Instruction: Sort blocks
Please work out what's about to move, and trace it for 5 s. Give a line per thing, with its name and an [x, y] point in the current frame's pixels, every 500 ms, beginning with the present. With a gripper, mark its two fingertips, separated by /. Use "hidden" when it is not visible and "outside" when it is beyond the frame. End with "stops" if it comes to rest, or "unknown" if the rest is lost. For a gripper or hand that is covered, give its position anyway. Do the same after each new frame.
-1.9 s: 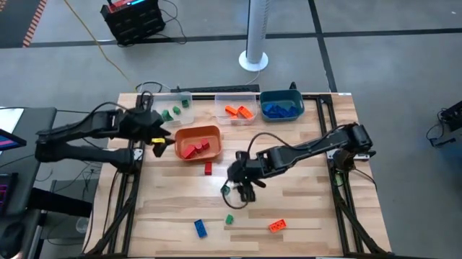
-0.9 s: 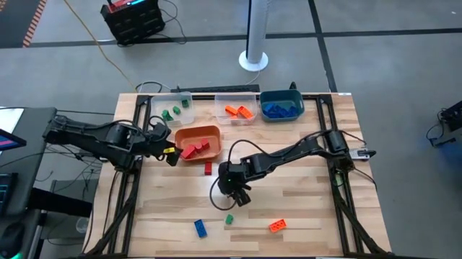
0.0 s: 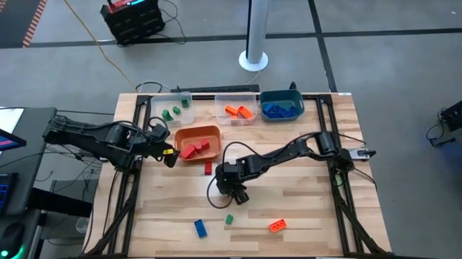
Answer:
green block: hidden hidden hidden [212, 138] [212, 140] hidden hidden [180, 107] hidden hidden [178, 117]
robot's left gripper: [173, 146]/[179, 152] [173, 151]/[179, 157] [191, 146]/[196, 151] [206, 137]/[210, 140] [214, 135]/[220, 137] [213, 138]/[215, 139] [181, 116]/[184, 117] [175, 111]/[179, 112] [174, 107]/[181, 110] [178, 115]/[184, 121] [184, 134]/[189, 139]
robot's right gripper: [228, 196]/[223, 187] [229, 183]/[227, 178] [213, 145]/[214, 138] [212, 142]/[213, 136] [212, 143]/[213, 136] [211, 144]/[213, 132] [218, 131]/[222, 118] [216, 156]/[220, 143] [222, 163]/[226, 151] [236, 191]/[235, 179] [239, 220]/[232, 210]

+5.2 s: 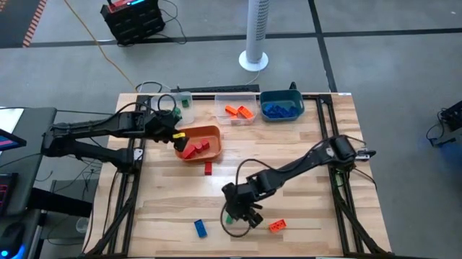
green block: [230, 219] hidden hidden hidden [205, 133] [208, 122] stops
robot's left gripper: [182, 133]/[189, 138] [180, 132]/[186, 137] [178, 135]/[185, 139] [179, 140]/[184, 144] [198, 119]/[199, 126] [205, 126]/[204, 135] [209, 123]/[208, 133] [209, 125]/[207, 135] [209, 117]/[209, 127] [212, 119]/[211, 129] [216, 125]/[215, 130]
robot's right gripper: [237, 222]/[229, 212] [231, 227]/[223, 218] [227, 218]/[224, 214] [216, 173]/[215, 170] [206, 131]/[207, 128] [208, 126]/[209, 122] [207, 128]/[208, 124] [207, 123]/[209, 119] [207, 125]/[208, 121] [207, 125]/[208, 121] [209, 128]/[209, 124]

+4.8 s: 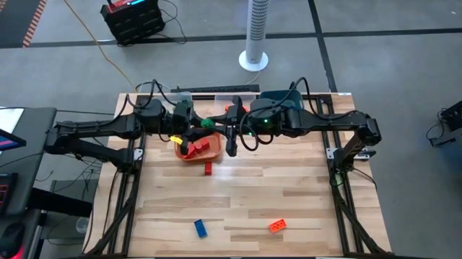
green block: [207, 123] [208, 124] [204, 120] [199, 116] [186, 108] stops
robot's left gripper: [215, 124]/[215, 130] [216, 125]/[215, 130] [215, 124]/[215, 129] [199, 117]/[201, 120] [176, 108]/[179, 110] [171, 112]/[178, 116] [183, 110]/[188, 118] [194, 161]/[198, 169] [200, 179]/[208, 183] [206, 172]/[216, 175] [203, 170]/[214, 172]
robot's right gripper: [208, 127]/[209, 123] [209, 129]/[210, 124] [208, 132]/[211, 119] [228, 120]/[234, 107] [219, 155]/[223, 141] [221, 162]/[226, 148] [233, 153]/[237, 140] [248, 131]/[255, 119] [251, 146]/[256, 133] [249, 156]/[253, 142] [246, 157]/[250, 143]

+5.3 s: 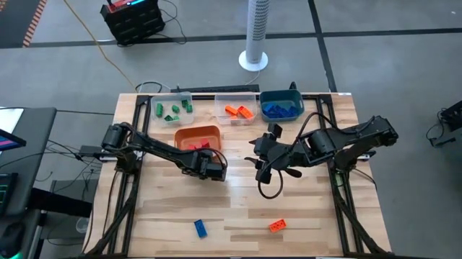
robot's left gripper: [203, 172]/[215, 174] [207, 170]/[212, 171] [220, 162]/[225, 164] [186, 137]/[191, 139] [180, 136]/[187, 140] [198, 153]/[202, 161] [196, 216]/[190, 228] [205, 229]/[197, 239] [204, 223]/[196, 232] [203, 221]/[193, 228] [200, 224]/[195, 229]

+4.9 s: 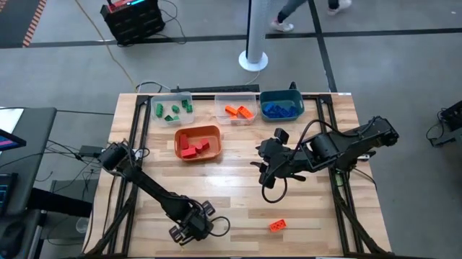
blue block: hidden hidden hidden [243, 151] [250, 142] [258, 132] [264, 125] [269, 120] [274, 115] [276, 112] [276, 112]
robot's left gripper: [201, 224]/[194, 229] [205, 209]/[202, 214] [228, 163]/[229, 169] [240, 147]/[242, 154] [248, 139]/[249, 145] [248, 133]/[251, 143] [242, 121]/[247, 134] [237, 119]/[242, 131] [234, 130]/[238, 143] [235, 131]/[240, 144] [234, 125]/[240, 137]
robot's right gripper: [252, 162]/[257, 149] [259, 165]/[264, 151] [250, 173]/[253, 160] [252, 155]/[257, 145] [249, 146]/[255, 136] [251, 137]/[253, 134] [269, 117]/[271, 114] [271, 107]/[275, 104] [268, 110]/[274, 103] [274, 185]/[272, 174] [277, 225]/[273, 213]

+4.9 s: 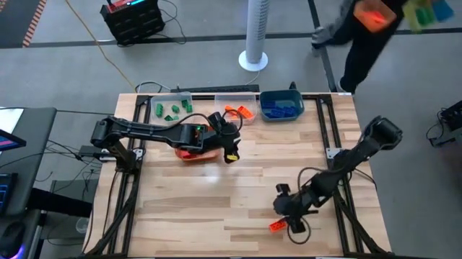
orange block: [277, 226] [277, 225] [277, 225] [274, 218] [267, 201] [259, 185] [254, 174] [250, 166] [245, 155] [239, 135] [234, 115]
robot's left gripper: [234, 126]/[240, 139] [234, 124]/[240, 136] [232, 124]/[238, 136] [233, 120]/[239, 132] [234, 123]/[241, 133] [235, 126]/[242, 132] [234, 128]/[241, 134] [234, 128]/[241, 135] [218, 129]/[223, 140] [202, 142]/[206, 153] [194, 147]/[198, 157]
robot's right gripper: [279, 222]/[275, 210] [278, 235]/[273, 223] [279, 230]/[275, 221] [280, 219]/[278, 213] [274, 198]/[273, 192] [260, 187]/[259, 181] [258, 186]/[258, 180] [257, 182]/[257, 176] [241, 157]/[242, 152] [229, 119]/[232, 116] [232, 110]/[238, 106]

